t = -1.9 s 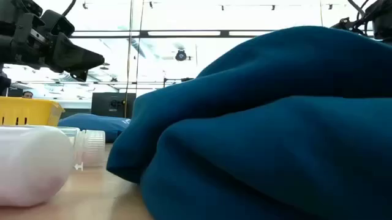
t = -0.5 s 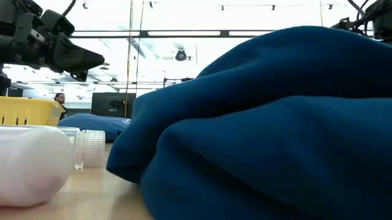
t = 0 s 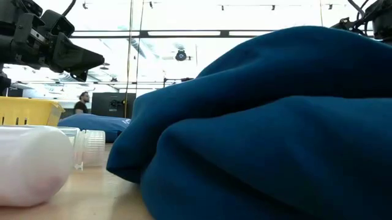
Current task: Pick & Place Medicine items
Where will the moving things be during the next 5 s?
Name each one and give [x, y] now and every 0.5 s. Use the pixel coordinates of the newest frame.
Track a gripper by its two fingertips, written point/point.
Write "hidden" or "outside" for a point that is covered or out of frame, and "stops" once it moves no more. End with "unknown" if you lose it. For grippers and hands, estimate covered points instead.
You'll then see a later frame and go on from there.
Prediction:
robot's left gripper: [104, 63]/[102, 60] [104, 63]/[102, 60] [104, 62]/[102, 59] [101, 59]/[98, 56] [106, 58]/[103, 54] [110, 63]/[103, 53] [105, 79]/[102, 73] [92, 106]/[88, 107] [75, 121]/[74, 123] [66, 127]/[66, 129] [60, 141]/[58, 145]
robot's right gripper: [291, 67]/[291, 68] [291, 67]/[291, 68] [291, 67]/[291, 68] [290, 66]/[291, 68] [293, 61]/[292, 64] [275, 54]/[271, 61] [277, 68]/[270, 74] [280, 67]/[272, 73] [289, 69]/[278, 77] stops

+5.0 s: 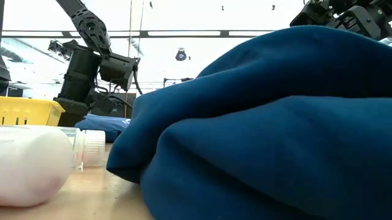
white medicine bottle: hidden hidden [72, 128] [91, 80] [75, 63] [48, 55] [21, 48] [13, 78] [8, 94] [4, 108] hidden
robot's left gripper: [60, 141]/[58, 145] [60, 144]/[60, 145] [64, 136]/[63, 137] [102, 85]/[102, 84] [109, 15]/[106, 12] [79, 3]/outside [43, 45]/[34, 40] [27, 81]/[19, 76] [6, 110]/outside outside [19, 122]/outside
robot's right gripper: [289, 68]/[278, 75] [289, 68]/[278, 75] [289, 68]/[278, 75] [282, 57]/[272, 66] [265, 12]/[257, 24] [277, 2]/[266, 17] [279, 9]/[268, 24] [278, 15]/[268, 29] [278, 19]/[268, 32] [279, 23]/[269, 36] [279, 25]/[269, 38]

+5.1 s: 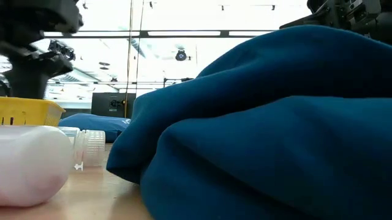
white medicine bottle: hidden hidden hidden hidden hidden [77, 130] [53, 89] [24, 39] [5, 25] [3, 67] [2, 100]
robot's left gripper: [37, 116]/outside [72, 97]/[57, 98] [70, 109]/[61, 114] [47, 138]/[35, 142] [48, 147]/[43, 150] [63, 143]/[61, 144] [91, 103]/[88, 102] [53, 5]/outside outside outside outside

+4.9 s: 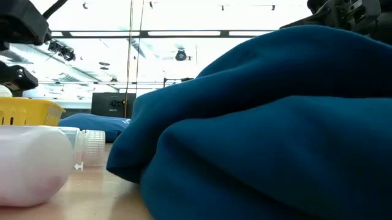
robot's left gripper: outside outside outside outside outside outside outside outside outside outside [10, 70]/outside

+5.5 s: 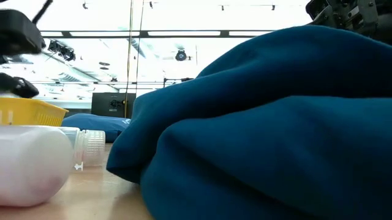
white medicine container: [4, 110] [4, 120] hidden hidden hidden hidden hidden hidden hidden hidden hidden
robot's left gripper: outside outside [76, 79]/[61, 68] [124, 97]/[120, 90] [143, 125]/[144, 119] [156, 131]/[159, 123] [149, 153]/[150, 150] [151, 150]/[151, 151] [156, 128]/[158, 131] [182, 86]/[185, 85] [199, 71]/[201, 68]
robot's right gripper: [278, 35]/[269, 46] [278, 35]/[269, 46] [274, 37]/[267, 45] [278, 15]/[268, 25] [280, 22]/[270, 30] [282, 26]/[271, 33] [282, 28]/[272, 35] [281, 28]/[272, 35] [280, 29]/[271, 37] [266, 45]/[261, 51] [239, 41]/[234, 50]

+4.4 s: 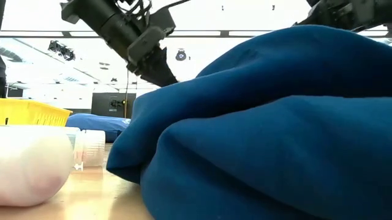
robot's left gripper: [176, 92]/[179, 92] [197, 72]/[199, 70] [200, 71]/[202, 68] [201, 70]/[203, 67] [201, 70]/[203, 67] [201, 70]/[203, 67] [198, 74]/[201, 69] [192, 79]/[193, 76] [184, 81]/[183, 81] [181, 84]/[180, 84] [168, 93]/[165, 95]
robot's right gripper: [273, 38]/[266, 44] [246, 48]/[240, 56] [216, 47]/[213, 54] [213, 47]/[211, 54] [213, 48]/[211, 53] [212, 49]/[211, 52] [213, 49]/[211, 53] [217, 56]/[215, 59] [240, 49]/[239, 50] [280, 70]/[282, 68] [298, 88]/[300, 86]

